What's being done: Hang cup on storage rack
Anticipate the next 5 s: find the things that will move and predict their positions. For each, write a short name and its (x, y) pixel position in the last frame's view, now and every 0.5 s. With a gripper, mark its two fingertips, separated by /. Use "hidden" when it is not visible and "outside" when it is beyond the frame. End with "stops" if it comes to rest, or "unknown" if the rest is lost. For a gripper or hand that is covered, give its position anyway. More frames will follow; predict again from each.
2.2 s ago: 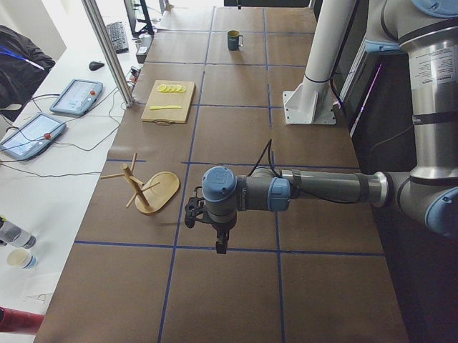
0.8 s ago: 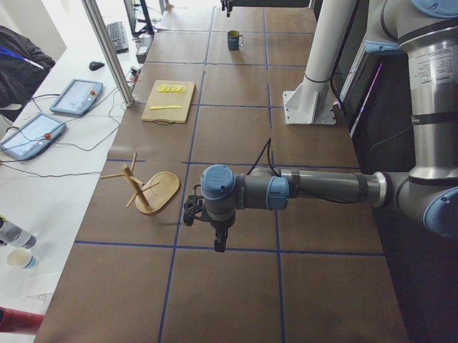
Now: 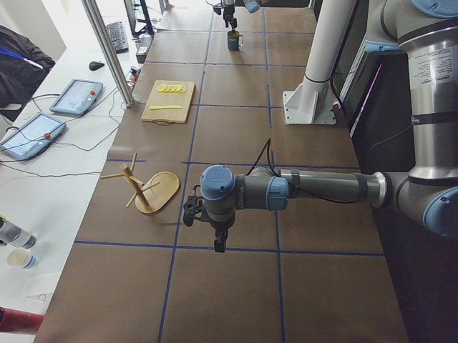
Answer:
dark teal mug: (234, 40) (234, 40) (233, 41) (228, 46) (224, 50) (224, 61) (226, 76) (229, 91) (231, 99) stops
robot's right gripper: (233, 31)/(227, 26) (234, 37)/(228, 33) (230, 39)/(228, 37) (229, 37)/(229, 37) (223, 39)/(223, 39) (221, 58)/(221, 58) (224, 78)/(224, 78) (229, 90)/(229, 89) (231, 93)/(232, 90) (228, 90)/(230, 81) (218, 68)/(219, 60)

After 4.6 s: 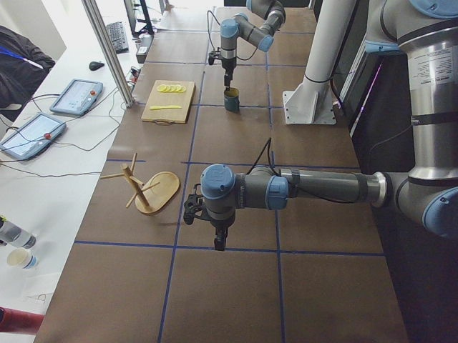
robot's left gripper: (222, 246)/(226, 220) (223, 241)/(226, 216) (223, 243)/(226, 218) (219, 241)/(223, 215) (196, 222)/(204, 199) (183, 198)/(197, 179) (193, 154)/(209, 142) (208, 127)/(224, 120) (225, 112)/(240, 107) (232, 109)/(246, 104) (231, 106)/(244, 102)
robot's right gripper: (227, 88)/(229, 78) (216, 64)/(217, 56) (207, 38)/(205, 30) (216, 11)/(211, 4) (232, 2)/outside stops

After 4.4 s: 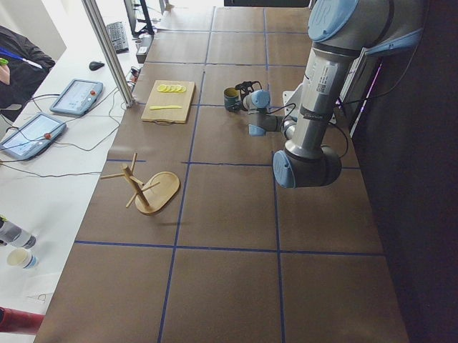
dark teal mug: (232, 99) (232, 99) (232, 99) (232, 99) (222, 88) (209, 81) (186, 83) (168, 92) (151, 105) (138, 118) (144, 132)
robot's left gripper: (232, 109)/(246, 105) (231, 106)/(245, 102) (231, 109)/(242, 105) (235, 109)/(238, 108) (233, 102)/(236, 100) (221, 88)/(223, 84) (200, 83)/(199, 78) (180, 78)/(177, 74) (160, 88)/(156, 85) (149, 108)/(144, 106) (154, 121)/(149, 119)

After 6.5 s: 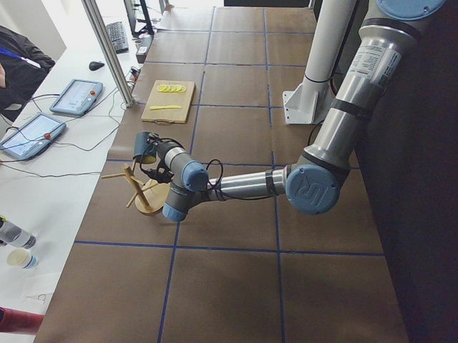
dark teal mug: (145, 148) (143, 154) (140, 159) (139, 160) stops
robot's left gripper: (156, 137)/(151, 135) (154, 143)/(149, 141) (151, 149)/(147, 147) (151, 153)/(146, 151) (158, 155)/(140, 148) (167, 149)/(150, 136) (184, 165)/(175, 144) (186, 189)/(186, 165) (184, 210)/(190, 187) (169, 230)/(181, 208) (155, 256)/(171, 236)

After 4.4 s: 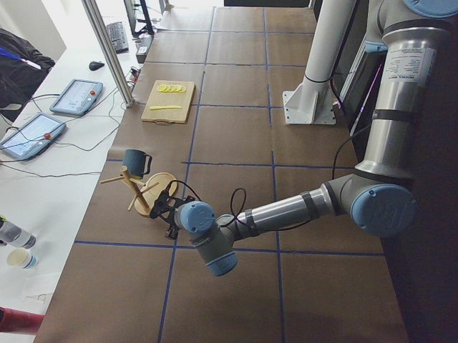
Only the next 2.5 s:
robot's left gripper: (171, 227)/(183, 205) (156, 254)/(172, 233) (157, 266)/(173, 242) (182, 262)/(187, 235) (198, 258)/(201, 231) (197, 260)/(201, 233)

